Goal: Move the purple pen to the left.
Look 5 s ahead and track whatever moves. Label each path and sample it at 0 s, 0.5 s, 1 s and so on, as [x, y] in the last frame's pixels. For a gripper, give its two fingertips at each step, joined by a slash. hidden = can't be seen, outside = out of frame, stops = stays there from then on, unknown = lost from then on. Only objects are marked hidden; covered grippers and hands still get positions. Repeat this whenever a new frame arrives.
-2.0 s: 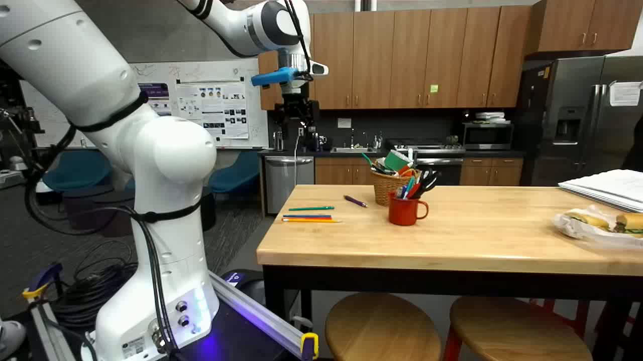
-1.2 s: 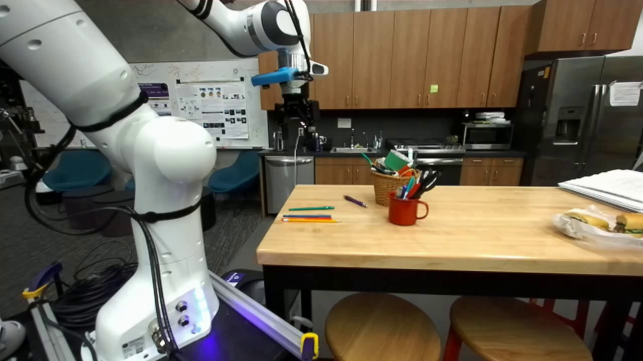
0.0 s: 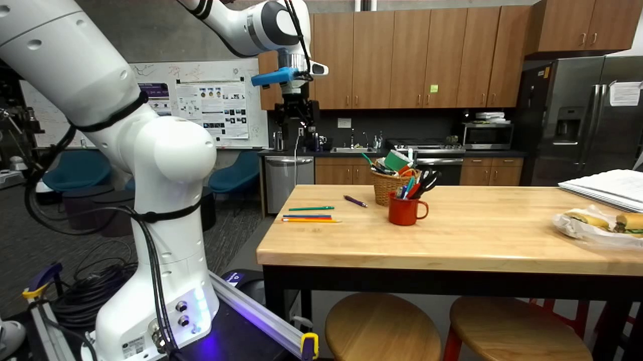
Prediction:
gripper: [309, 142]/[287, 142] [310, 144]/[288, 143] [319, 148]/[296, 148] [332, 152]/[308, 153] [346, 153]/[320, 155] [357, 155]/[331, 158] [361, 158]/[337, 162] [354, 161]/[331, 166] [348, 166]/[326, 172] [347, 168]/[327, 174] [349, 172]/[329, 179]

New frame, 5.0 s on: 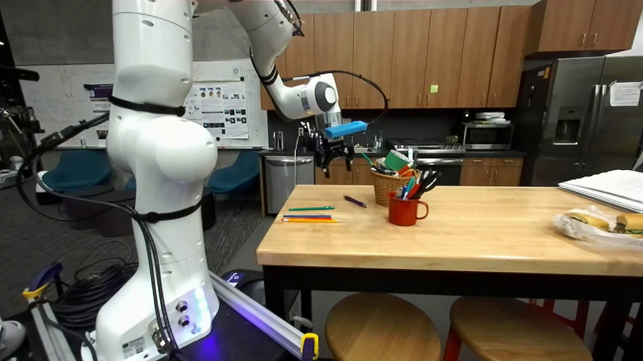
gripper: [349, 172]/[329, 179] [353, 176]/[334, 183] [355, 181]/[336, 188] [356, 187]/[338, 194] [358, 191]/[340, 198] [359, 194]/[342, 201] [356, 194]/[338, 200] [355, 195]/[337, 201] [354, 196]/[338, 202] [350, 199]/[341, 202] [347, 200]/[344, 201]

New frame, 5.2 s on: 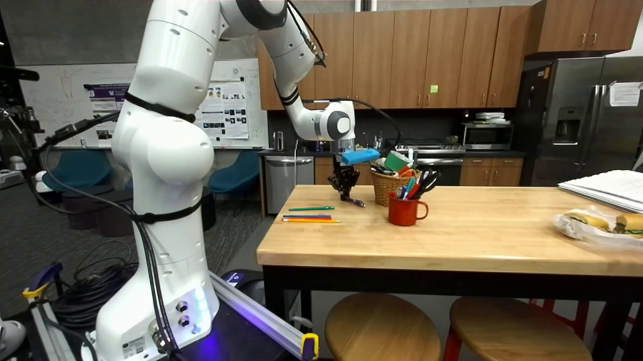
purple pen: [355, 202] [348, 197] [335, 194] [322, 191] [312, 191] [302, 191] [293, 194] [291, 200] [295, 200] [301, 197] [305, 196]
gripper: [346, 199]/[343, 200] [341, 194]/[338, 195] [328, 192]/[325, 193] [314, 190]/[311, 191] [299, 190]/[297, 190] [290, 192]/[288, 192] [283, 197]/[281, 197] [278, 203]/[276, 204] [283, 202]/[281, 203] [290, 200]/[288, 201] [294, 197]/[293, 199]

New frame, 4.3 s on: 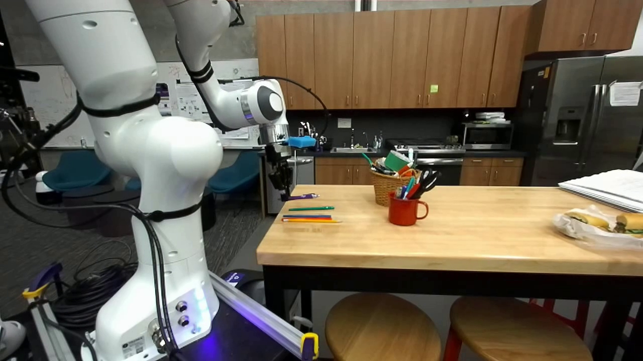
purple pen: [300, 198] [304, 196] [307, 195] [308, 196] [306, 201] [305, 205] [305, 206] [305, 208] stops

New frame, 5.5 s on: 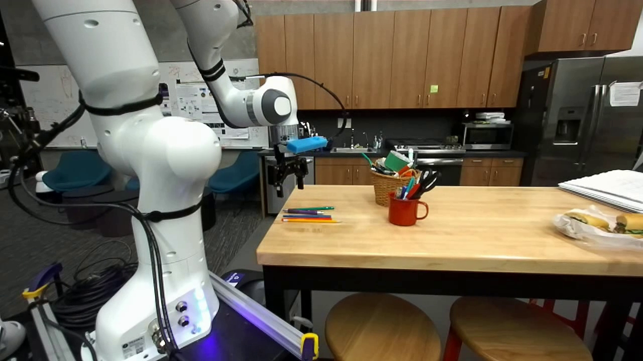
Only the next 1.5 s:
gripper: [300, 190]/[282, 198] [300, 183]/[274, 188] [297, 177]/[269, 179] [288, 175]/[264, 173]

